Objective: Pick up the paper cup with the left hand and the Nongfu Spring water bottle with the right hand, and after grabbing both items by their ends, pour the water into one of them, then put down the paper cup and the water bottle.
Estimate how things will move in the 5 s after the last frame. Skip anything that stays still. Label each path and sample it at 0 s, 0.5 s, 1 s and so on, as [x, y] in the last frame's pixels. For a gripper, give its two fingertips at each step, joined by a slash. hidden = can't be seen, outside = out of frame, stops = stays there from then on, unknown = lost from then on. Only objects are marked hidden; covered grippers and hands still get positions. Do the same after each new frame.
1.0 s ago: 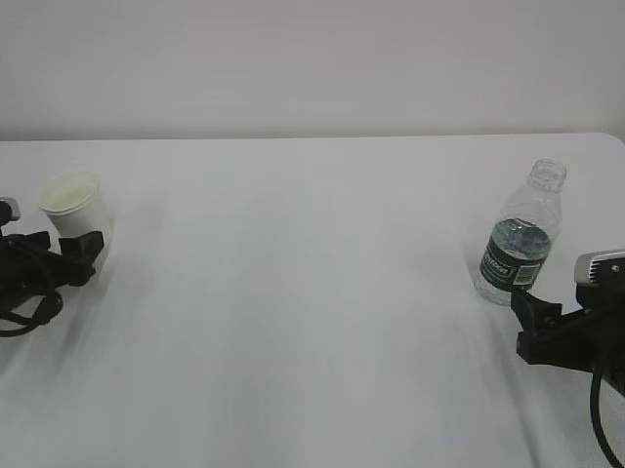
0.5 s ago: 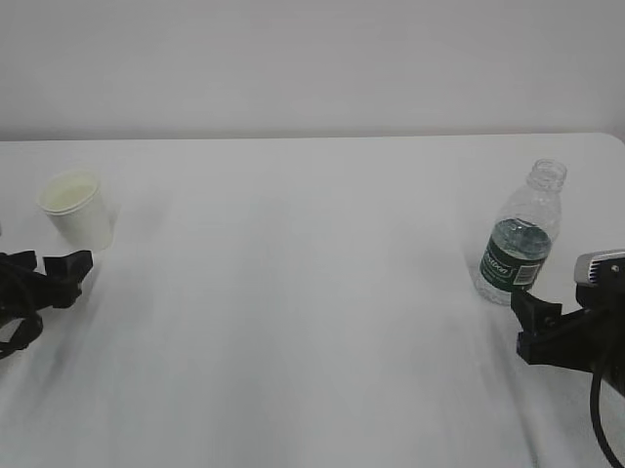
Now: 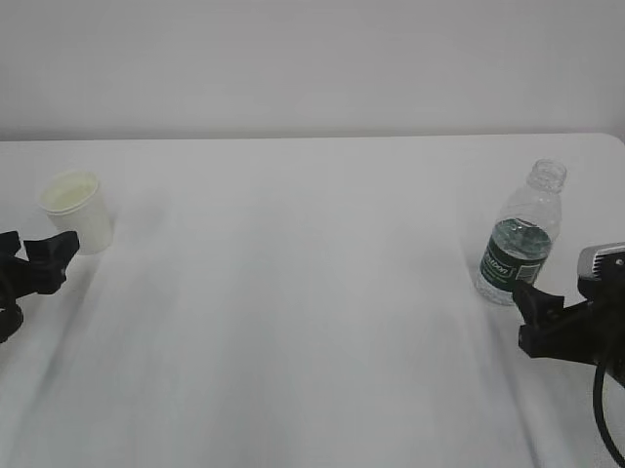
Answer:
robot's left gripper: [21, 240]/[70, 239] [20, 223]/[70, 223] outside/[52, 183] outside/[31, 155] outside outside outside stops
robot's right gripper: [520, 293]/[578, 284] [529, 257]/[589, 248] [535, 246]/[598, 236] [550, 225]/[615, 213] [574, 201]/outside [606, 184]/outside outside outside outside outside outside

